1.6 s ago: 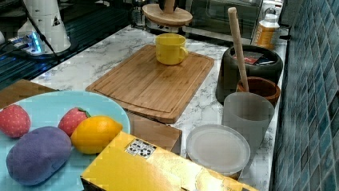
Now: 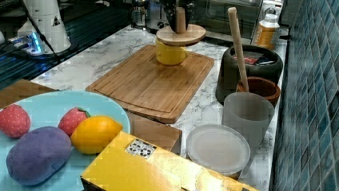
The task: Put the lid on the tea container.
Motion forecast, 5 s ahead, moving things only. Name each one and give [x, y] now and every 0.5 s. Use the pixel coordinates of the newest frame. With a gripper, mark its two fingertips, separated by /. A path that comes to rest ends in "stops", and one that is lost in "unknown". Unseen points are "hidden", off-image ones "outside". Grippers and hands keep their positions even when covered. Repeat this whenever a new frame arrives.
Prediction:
round wooden lid with knob: [181, 33] [195, 29] [209, 24] [222, 27] [235, 35] [247, 41] [251, 39] [253, 40] [253, 44] [254, 48] [254, 50]
robot gripper: [174, 30]/[187, 28] [187, 25]/[200, 23] [200, 20]/[213, 17] [214, 23]/[227, 20] [228, 30]/[242, 27] [241, 36]/[254, 33] [244, 36]/[257, 33] [245, 37]/[259, 34] [247, 41]/[260, 38] [247, 45]/[262, 41] [243, 43]/[266, 38]

